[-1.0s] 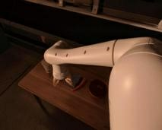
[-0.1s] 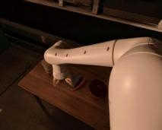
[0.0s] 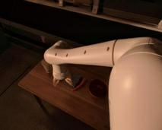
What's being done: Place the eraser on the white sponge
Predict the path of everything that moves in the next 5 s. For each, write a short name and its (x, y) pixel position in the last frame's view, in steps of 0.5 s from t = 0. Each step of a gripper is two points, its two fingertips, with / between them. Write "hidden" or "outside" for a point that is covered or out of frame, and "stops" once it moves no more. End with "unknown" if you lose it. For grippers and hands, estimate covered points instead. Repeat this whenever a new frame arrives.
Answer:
robot's right gripper: (56, 86)/(72, 84) (56, 86)/(72, 84) (56, 86)/(72, 84) (56, 81)/(72, 81) (61, 70)/(75, 75) (62, 66)/(75, 71) (58, 67)/(71, 70) (56, 71)/(69, 73) (56, 72)/(69, 74) (59, 74)/(65, 75) (63, 73)/(64, 74)

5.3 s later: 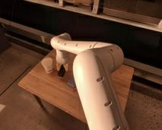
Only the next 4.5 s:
black eraser: (62, 71) (65, 71) (69, 76) (72, 78) (73, 79) (73, 80) stops
robot's right gripper: (64, 70)/(65, 70) (68, 70)/(69, 70) (74, 76)/(75, 76) (74, 79)/(75, 80) (76, 80)/(77, 80) (75, 79)/(76, 80) (73, 79)/(78, 81) (69, 78)/(81, 82) (69, 78)/(81, 82) (70, 76)/(82, 80)

